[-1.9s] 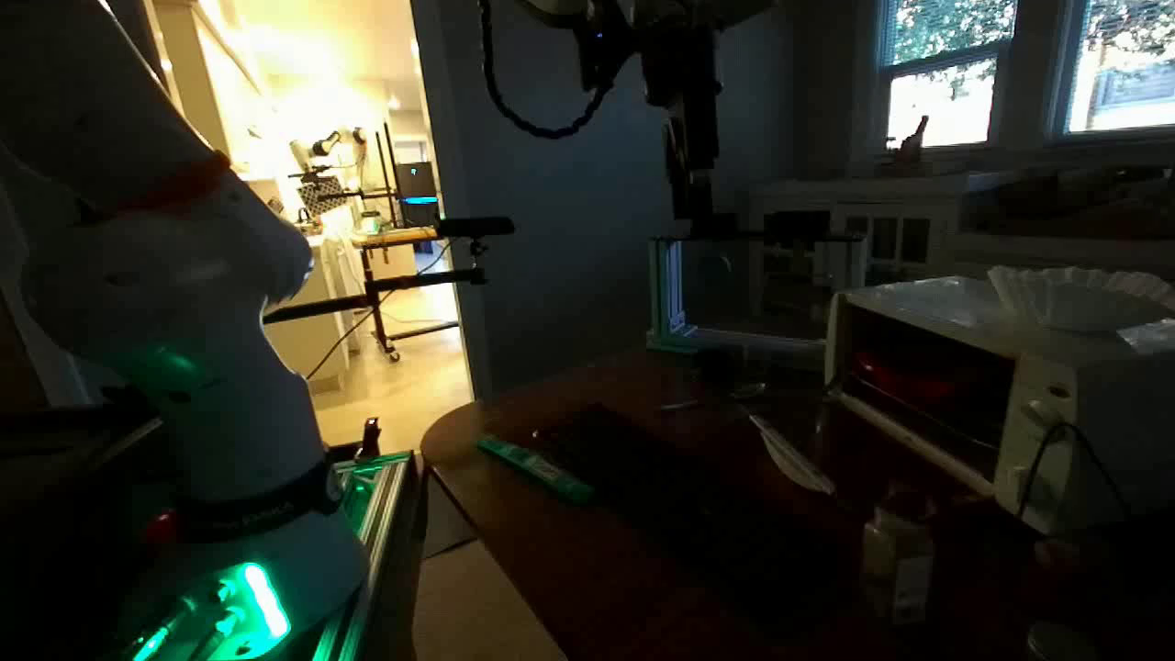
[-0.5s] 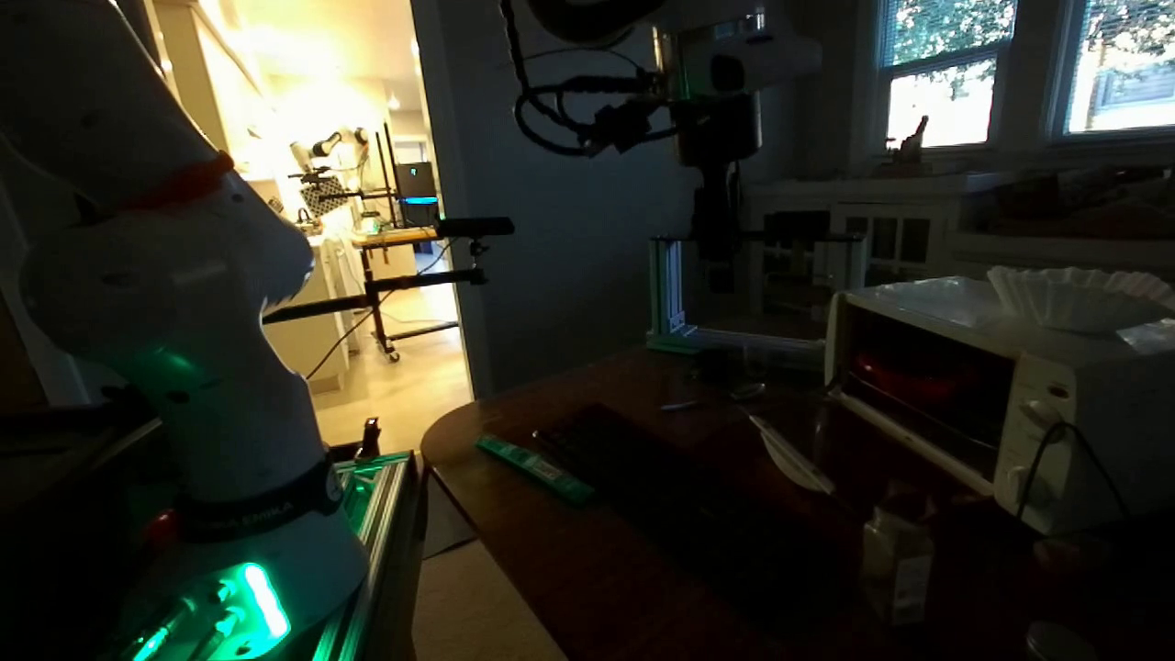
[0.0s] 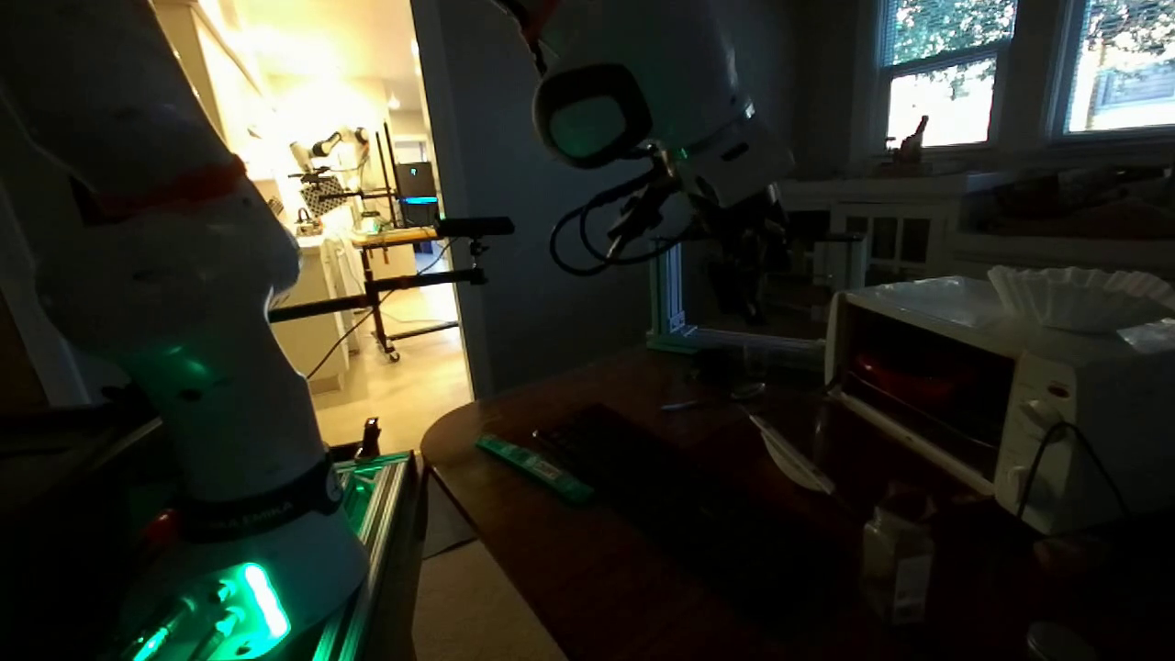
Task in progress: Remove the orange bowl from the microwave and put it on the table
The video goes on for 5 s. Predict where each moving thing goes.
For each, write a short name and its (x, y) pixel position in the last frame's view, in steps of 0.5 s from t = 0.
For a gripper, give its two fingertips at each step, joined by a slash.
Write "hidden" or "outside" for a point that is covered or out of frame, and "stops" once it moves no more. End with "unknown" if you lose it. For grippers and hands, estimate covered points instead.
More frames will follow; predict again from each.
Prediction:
black robot gripper: (756, 321)/(723, 310) (758, 342)/(718, 333) (761, 347)/(724, 338) (784, 356)/(748, 348) (813, 372)/(781, 364) (837, 388)/(808, 379) (850, 396)/(822, 387) (851, 395)/(824, 385) (856, 390)/(832, 377) (862, 386)/(840, 368) (864, 387)/(848, 362)

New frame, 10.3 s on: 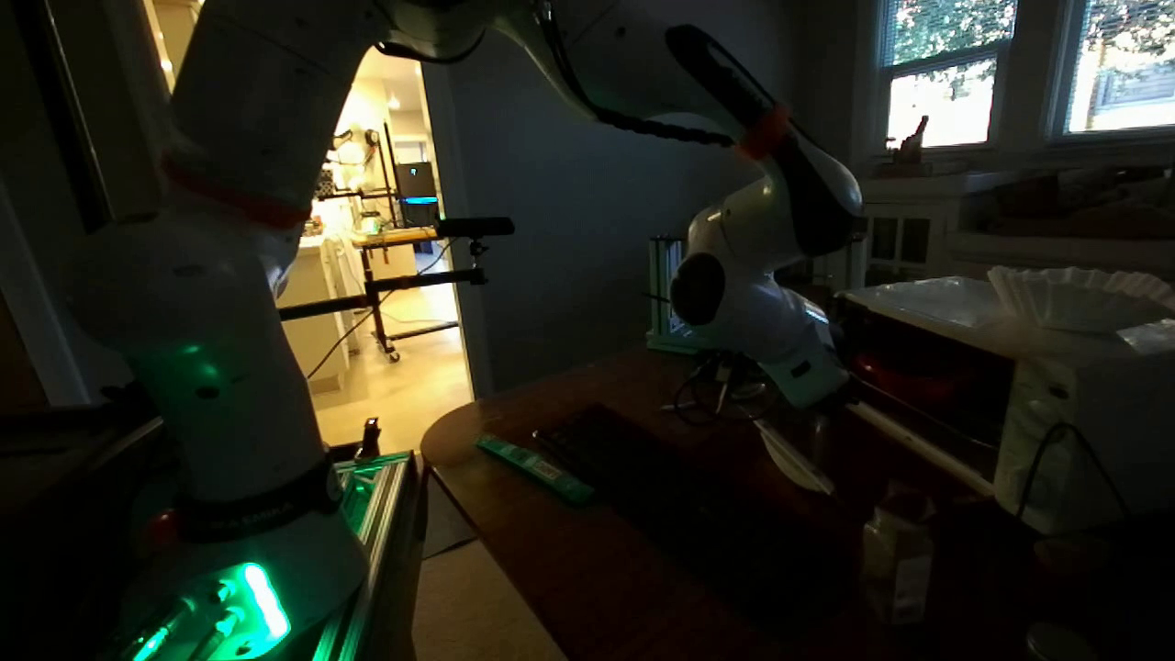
black robot gripper: (872, 384)/(867, 343) (875, 384)/(872, 342) (884, 382)/(881, 339) (888, 382)/(887, 337) (890, 380)/(890, 336) (892, 377)/(894, 336) (895, 364)/(896, 347) (896, 358)/(896, 353) (896, 359)/(896, 353) (894, 357)/(894, 352) (884, 343)/(884, 338)

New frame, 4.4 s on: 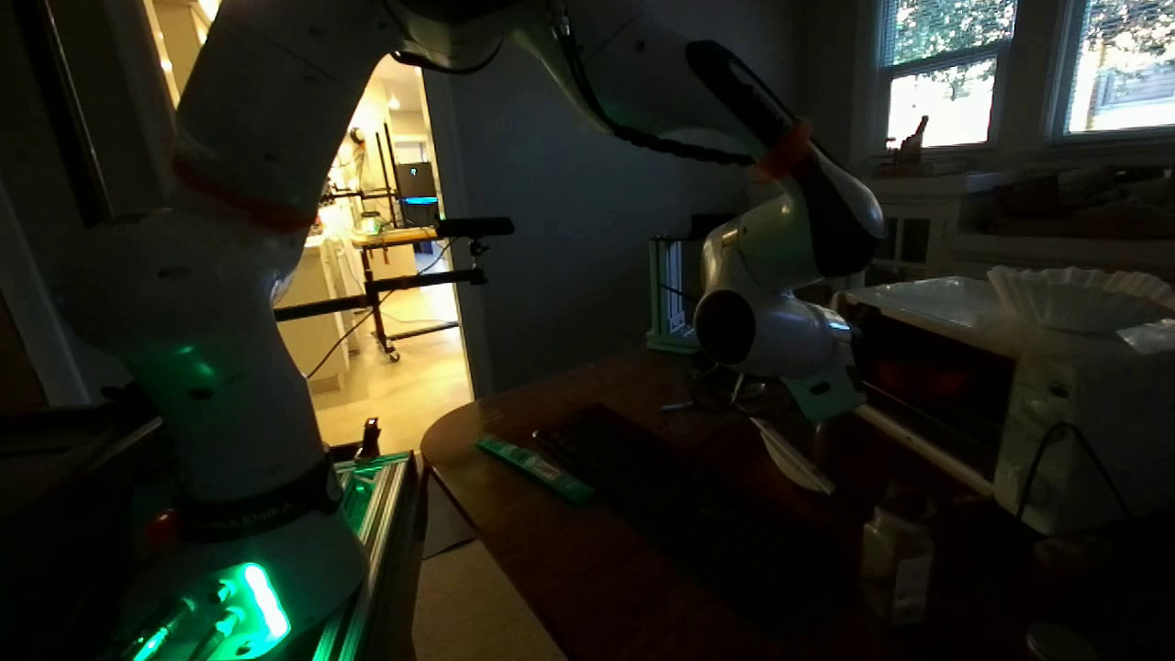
orange bowl: (916, 378) (910, 366) (904, 355) (892, 340) (858, 319) (807, 292) (802, 288) (802, 288) (788, 284) (736, 283) (680, 283)
black robot gripper: (896, 360)/(896, 354) (886, 346)/(886, 341) (876, 332)/(876, 327) (861, 316)/(861, 311) (825, 296)/(825, 290) (774, 272)/(774, 266) (769, 268)/(769, 263) (769, 268)/(769, 263) (758, 265)/(758, 260) (714, 265)/(714, 259) (662, 267)/(662, 262)

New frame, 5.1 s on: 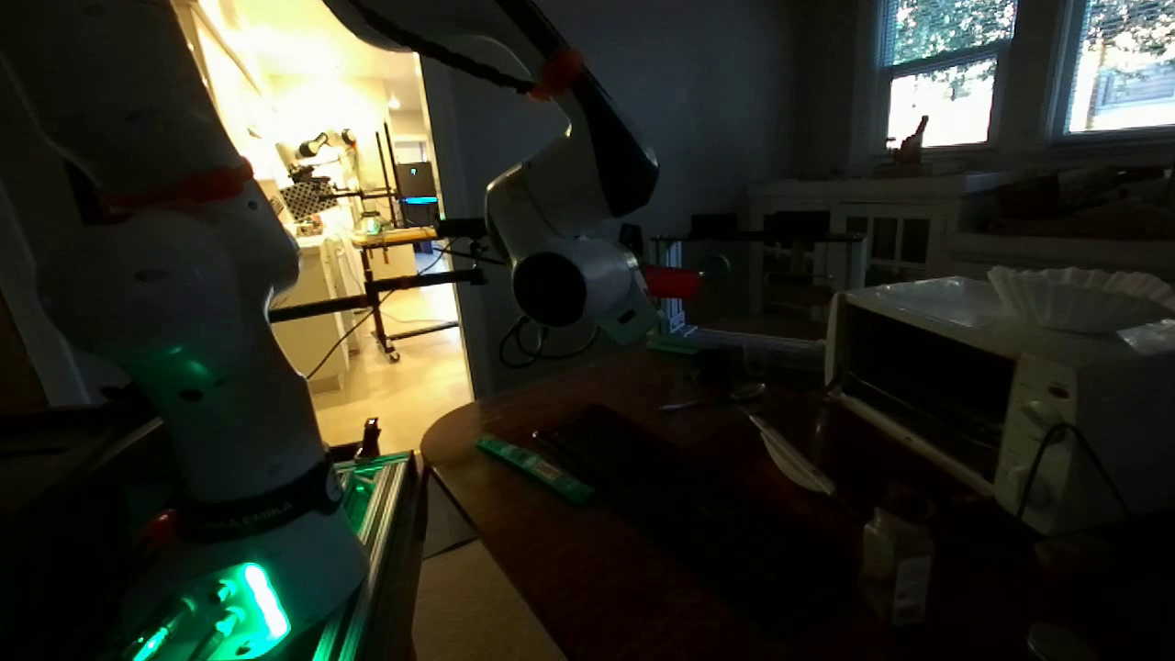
orange bowl: (665, 283) (639, 308) (613, 332) (616, 339) (619, 345) (623, 352) (630, 362) stops
black robot gripper: (648, 268)/(648, 263) (626, 294)/(626, 288) (604, 319)/(604, 314) (608, 326)/(608, 321) (611, 333)/(611, 328) (616, 341)/(616, 336) (626, 351)/(626, 345) (632, 358)/(632, 352) (633, 364)/(633, 349) stops

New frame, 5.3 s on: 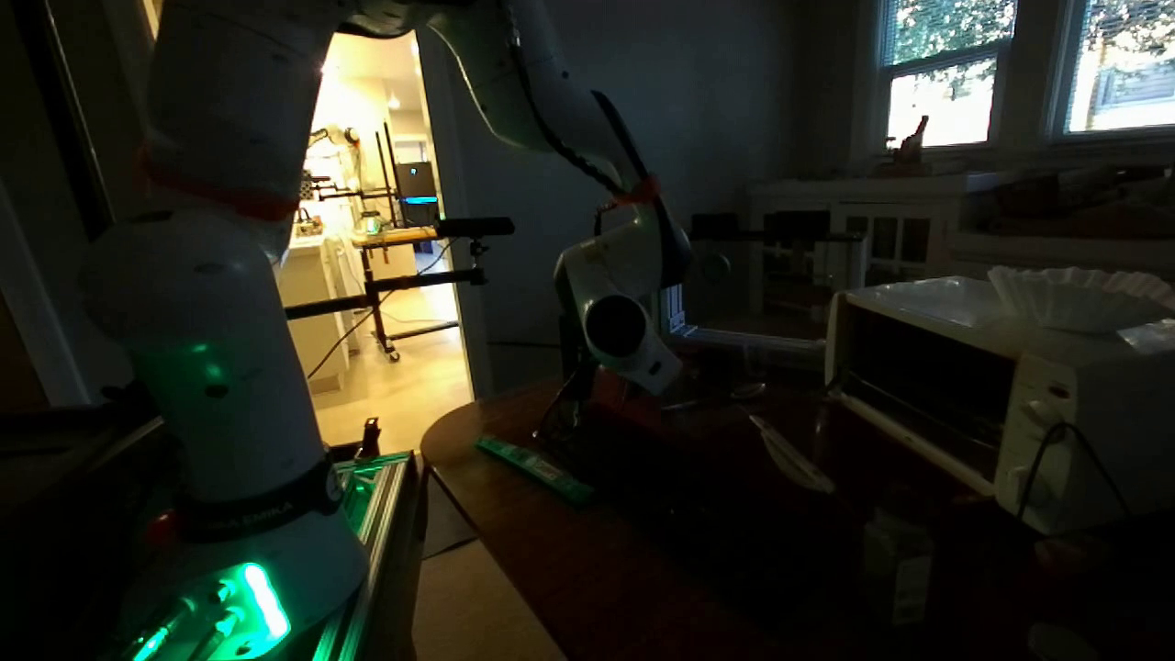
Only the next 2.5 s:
black robot gripper: (626, 369)/(635, 342) (616, 359)/(640, 352) (600, 335)/(628, 341) (587, 311)/(617, 325) (583, 291)/(616, 302) (582, 286)/(615, 297)

